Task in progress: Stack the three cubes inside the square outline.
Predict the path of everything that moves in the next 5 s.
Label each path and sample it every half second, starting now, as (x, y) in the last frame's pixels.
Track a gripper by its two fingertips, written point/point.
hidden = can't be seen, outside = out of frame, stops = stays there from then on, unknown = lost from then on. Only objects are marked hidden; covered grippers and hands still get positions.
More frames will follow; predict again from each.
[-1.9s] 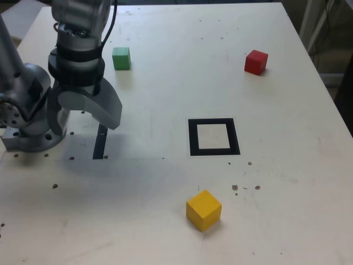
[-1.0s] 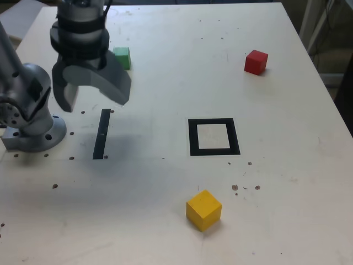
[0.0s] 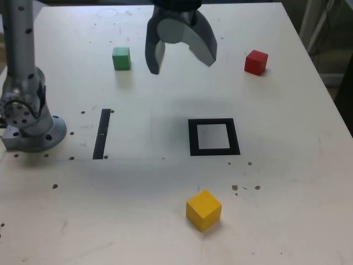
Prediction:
red cube: (256, 62) (256, 62) (256, 62) (256, 62) (256, 62) (256, 62) (256, 63) (254, 60) (242, 55) (218, 83) (211, 100)
gripper: (210, 80)/(161, 69) (238, 68)/(194, 58) (253, 62)/(214, 48) (270, 71)/(235, 54) (271, 83)/(240, 67) (269, 80)/(246, 69) (262, 77)/(247, 68) (254, 71)/(247, 67) (244, 70)/(237, 67) (213, 92)/(204, 89) (210, 112)/(201, 112)

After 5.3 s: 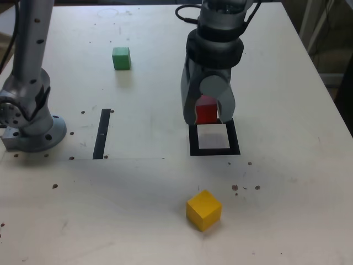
red cube: (206, 109) (208, 122) (210, 128) (213, 130) (216, 132) (217, 133) (217, 133) (217, 133) (217, 133) hidden hidden
gripper: (205, 119)/(196, 118) (202, 131)/(193, 130) (214, 142)/(204, 141) (240, 147)/(203, 143) (252, 146)/(205, 142) (227, 124)/(178, 118) (213, 145)/(154, 146) (221, 175)/(161, 180) (234, 192)/(180, 200) (238, 212)/(187, 219) (225, 219)/(183, 224)

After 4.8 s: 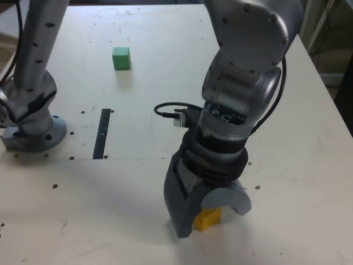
yellow cube: (204, 210) (204, 211) (209, 200) (216, 181) (214, 147) (209, 111) (214, 114) (215, 116) stops
gripper: (231, 217)/(183, 223) (211, 221)/(186, 225) (208, 223)/(194, 226) (208, 198)/(202, 199) (216, 158)/(209, 157) (200, 118)/(194, 116) (211, 122)/(205, 121) (209, 126)/(202, 124) (219, 128)/(204, 125) (249, 129)/(201, 121) (242, 119)/(192, 111)

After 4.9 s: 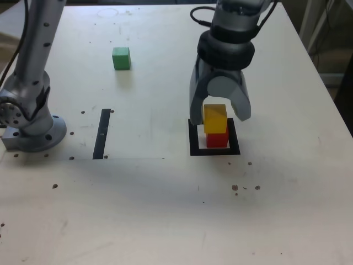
green cube: (121, 59) (121, 59) (121, 59) (121, 59) (121, 59) (121, 59) (121, 59) (128, 57) (147, 53) (166, 50) (189, 58)
gripper: (249, 125)/(200, 117) (188, 77)/(139, 67) (147, 52)/(100, 44) (143, 54)/(101, 48) (138, 58)/(101, 53) (137, 67)/(106, 63) (126, 69)/(110, 67) (121, 68)/(113, 68) (121, 55)/(121, 55) (156, 59)/(156, 59) (177, 64)/(177, 64)

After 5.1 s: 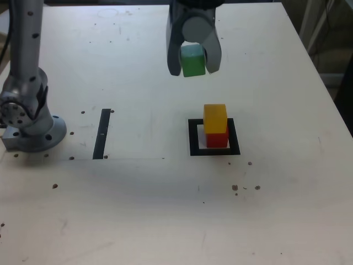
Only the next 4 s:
green cube: (192, 60) (209, 80) (213, 90) (214, 96) (214, 100) (215, 102) stops
gripper: (182, 69)/(182, 69) (202, 90)/(202, 90) (201, 98)/(201, 98) (205, 105)/(203, 104) (214, 111)/(201, 109) (224, 114)/(203, 111) (250, 115)/(201, 107) (246, 105)/(195, 97) (225, 72)/(168, 68)

